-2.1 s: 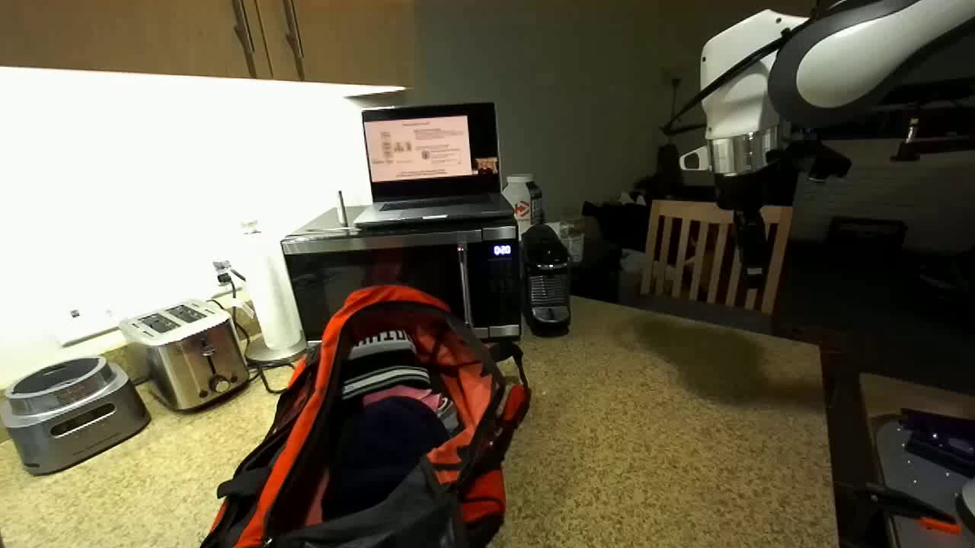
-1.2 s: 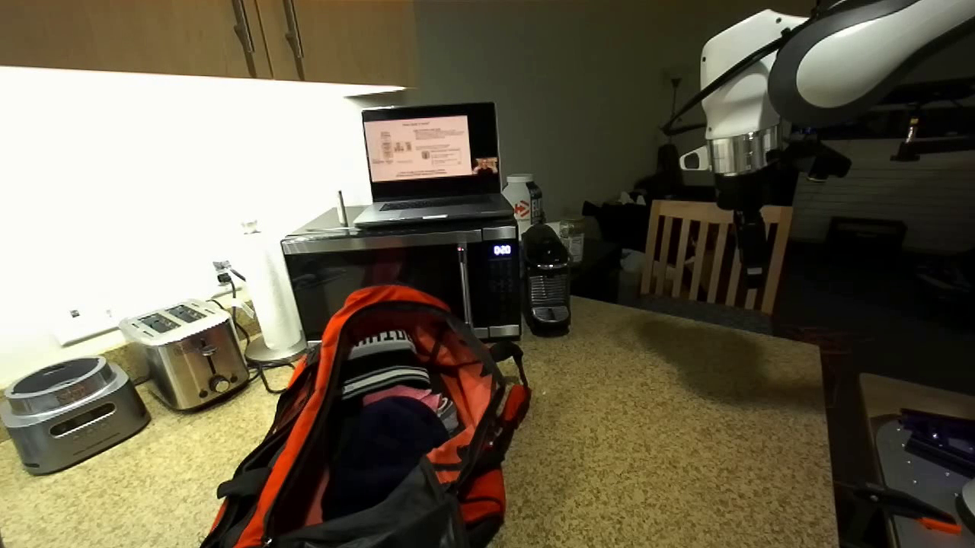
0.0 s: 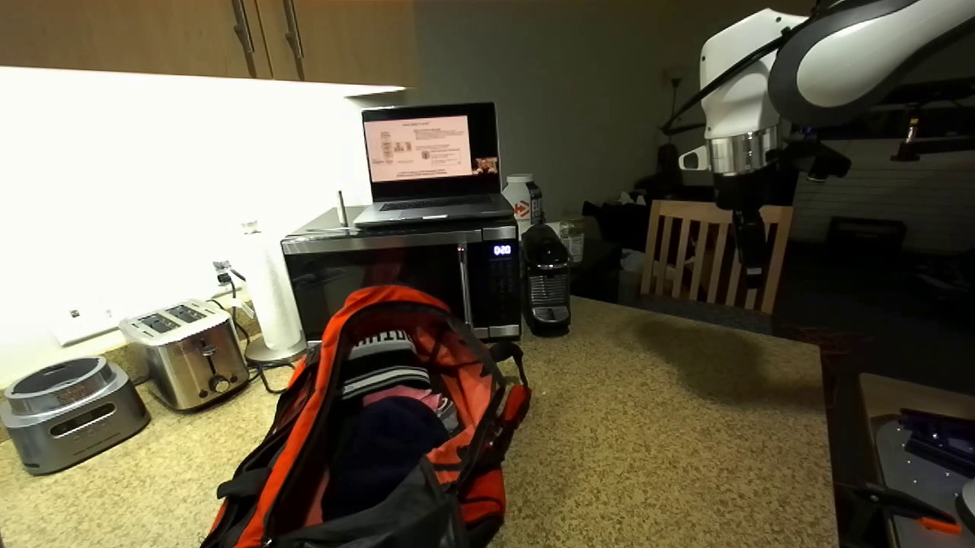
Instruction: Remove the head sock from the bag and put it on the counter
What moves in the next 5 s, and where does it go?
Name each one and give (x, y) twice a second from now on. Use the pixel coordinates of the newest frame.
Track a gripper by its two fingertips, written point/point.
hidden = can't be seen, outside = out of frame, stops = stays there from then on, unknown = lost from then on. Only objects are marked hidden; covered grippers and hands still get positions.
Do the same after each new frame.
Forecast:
robot gripper: (754, 288)/(746, 268) (744, 289)/(735, 268) (716, 295)/(706, 273) (678, 304)/(664, 281) (644, 320)/(629, 296) (619, 340)/(605, 311) (582, 351)/(570, 322) (539, 362)/(531, 331) (509, 371)/(503, 341) stops

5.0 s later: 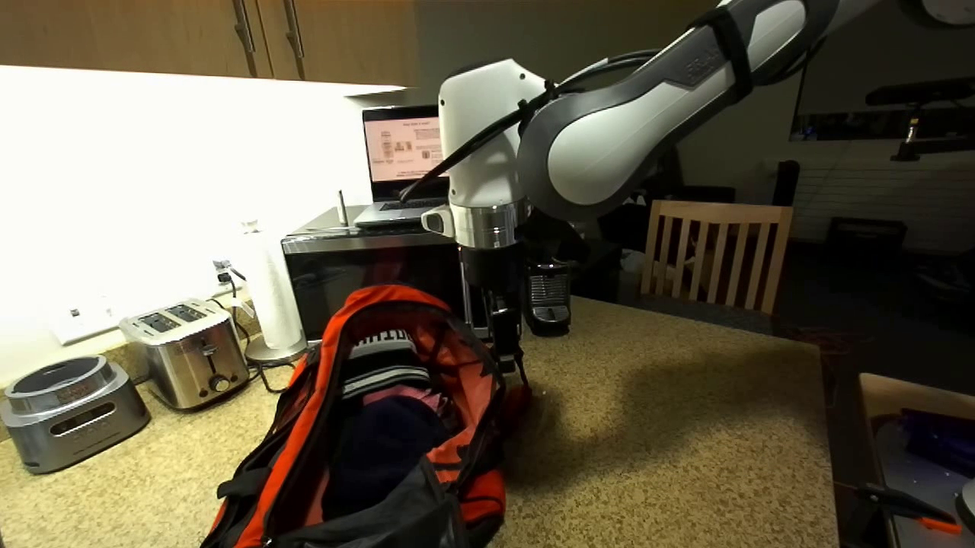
robot gripper: (507, 371)/(501, 341) (499, 374)/(494, 344) (460, 386)/(459, 354) (420, 399)/(422, 365) (402, 413)/(406, 378) (404, 428)/(409, 392) (406, 439)/(411, 403) (410, 444)/(413, 410) (411, 443)/(413, 422) (411, 442)/(413, 433) (412, 441)/(413, 435)

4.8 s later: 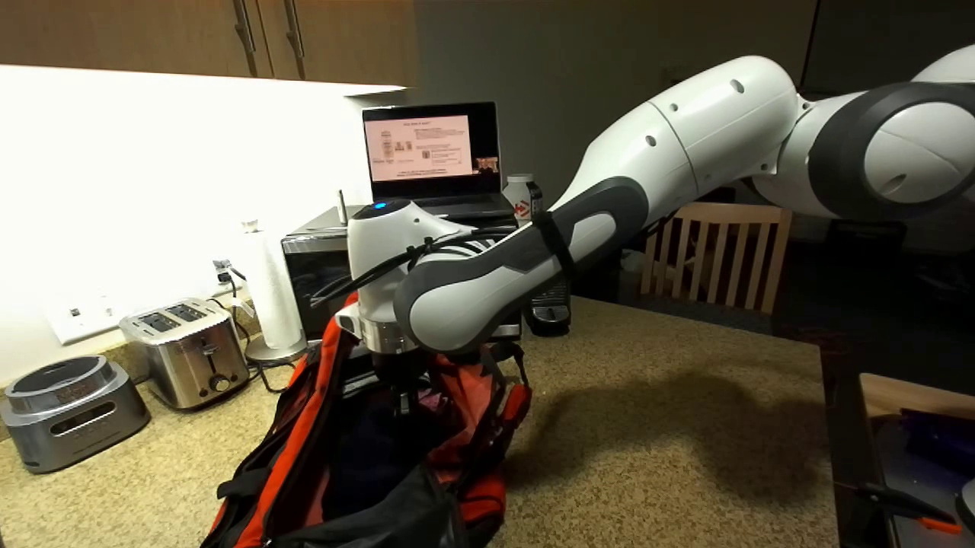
dark navy head sock: (384, 457) (385, 456) (393, 446) (404, 431) (414, 417) (442, 406) (462, 401) (489, 387) (517, 384) (544, 382) (583, 386)
robot gripper: (410, 443)/(411, 437) (414, 437)/(416, 432) (419, 415)/(420, 411) (424, 385)/(425, 380) (428, 355)/(430, 350) (457, 343)/(459, 339) (486, 332)/(488, 327) (523, 309)/(525, 304) (558, 307)/(557, 302) (592, 304)/(590, 300) (617, 302)/(613, 298)

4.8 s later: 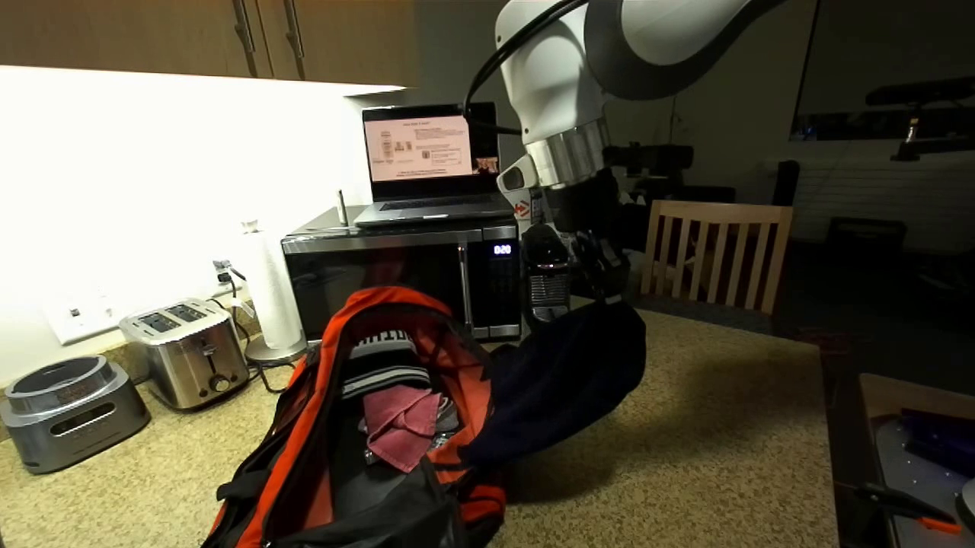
dark navy head sock: (561, 381) (617, 393) (621, 394) (606, 368) (607, 346) (611, 326) (626, 309) (642, 302) (657, 299) (673, 297) (697, 298)
robot gripper: (612, 303)/(609, 298) (624, 302)/(620, 298) (625, 301)/(620, 298) (616, 279)/(611, 276) (616, 261)/(611, 259) (618, 245)/(614, 243) (636, 235)/(631, 234) (652, 230)/(648, 229) (668, 229)/(664, 227) (684, 227)/(679, 226) (709, 228)/(704, 227)

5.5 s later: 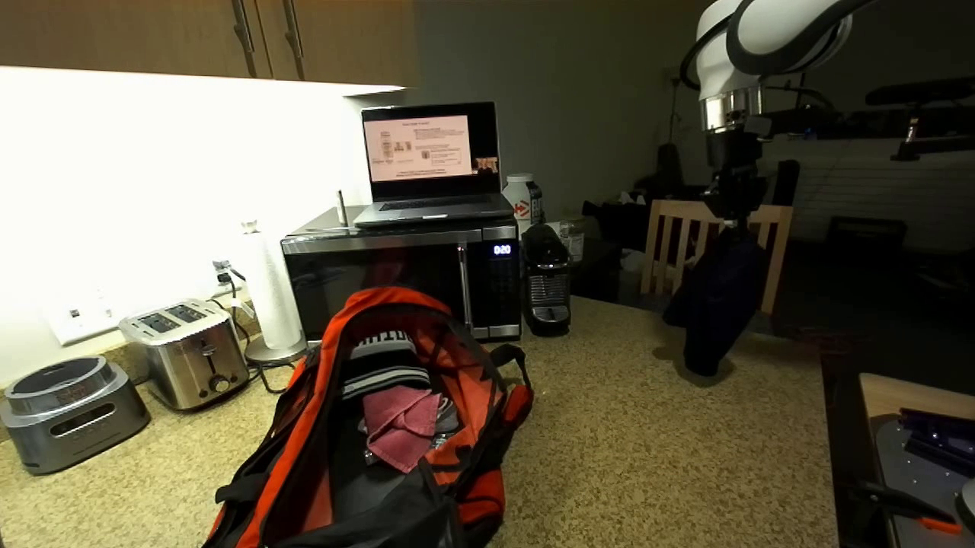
dark navy head sock: (721, 300) (742, 298) (740, 294) (758, 300) (768, 298) (767, 298) (766, 306) (766, 336) (768, 362) stops
robot gripper: (734, 230)/(730, 228) (763, 228)/(758, 227) (765, 227)/(760, 225) (781, 231)/(776, 230) (794, 231)/(789, 230) (794, 231)/(789, 230) (797, 231)/(787, 230) (805, 231)/(770, 229) (793, 234)/(745, 230) (748, 242)/(725, 235) (703, 250)/(705, 240)

